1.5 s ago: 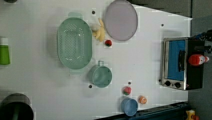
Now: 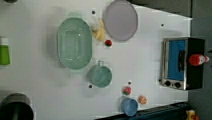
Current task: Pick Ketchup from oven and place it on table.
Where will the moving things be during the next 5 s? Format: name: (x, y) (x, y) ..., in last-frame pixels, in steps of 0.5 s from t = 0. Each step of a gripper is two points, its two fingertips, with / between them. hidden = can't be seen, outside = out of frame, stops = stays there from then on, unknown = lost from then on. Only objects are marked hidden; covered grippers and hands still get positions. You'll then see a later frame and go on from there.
red ketchup bottle: (198, 60) (198, 60) (199, 59) (200, 59) (202, 59) (210, 53) (203, 40) (175, 42) (152, 52) (144, 59) (141, 59)
black robot gripper: outside (206, 53)/(206, 68) (200, 51)/(201, 66) (196, 52)/(197, 65) (200, 53)/(201, 65) (206, 52)/(207, 64) outside (166, 44)/(169, 46) (144, 54)/(147, 55) (136, 61)/(138, 62) (143, 57)/(149, 63)

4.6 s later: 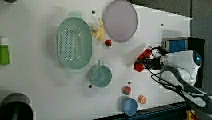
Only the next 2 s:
black robot gripper: (135, 62)/(137, 63) (144, 56)/(150, 63) (149, 53)/(158, 63) outside outside

